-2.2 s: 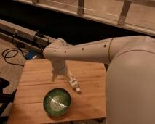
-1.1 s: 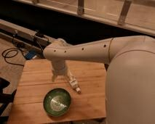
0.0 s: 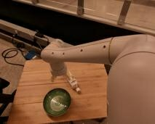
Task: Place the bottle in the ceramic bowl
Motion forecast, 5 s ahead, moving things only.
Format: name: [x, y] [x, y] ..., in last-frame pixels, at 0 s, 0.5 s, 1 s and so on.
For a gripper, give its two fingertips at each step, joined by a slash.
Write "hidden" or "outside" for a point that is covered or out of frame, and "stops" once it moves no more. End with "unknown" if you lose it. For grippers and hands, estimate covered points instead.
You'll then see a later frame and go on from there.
robot's right gripper: [54, 81]/[69, 79] [48, 77]/[62, 69] [53, 69]/[66, 61] [63, 69]/[77, 64] [63, 71]/[77, 65] [63, 74]/[76, 69] [65, 82]/[78, 78] [65, 84]/[77, 80] [66, 82]/[78, 78] [68, 82]/[80, 78] [68, 83]/[80, 78]

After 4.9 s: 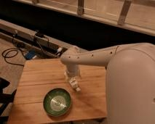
small plastic bottle with white cap: [72, 81] [72, 81] [72, 81] [71, 81] [69, 78] [67, 75] [70, 82] [72, 88] [70, 90] [62, 94] [58, 100]
robot's right gripper: [67, 82]/[80, 78] [68, 84]/[80, 80] [67, 85]/[79, 81] [67, 87]/[77, 84] [70, 85]/[71, 85] [69, 80]/[70, 80] [72, 87]/[73, 86] [74, 93]/[75, 93] [74, 93]/[75, 93] [64, 98]/[65, 97] [61, 105]/[63, 102]

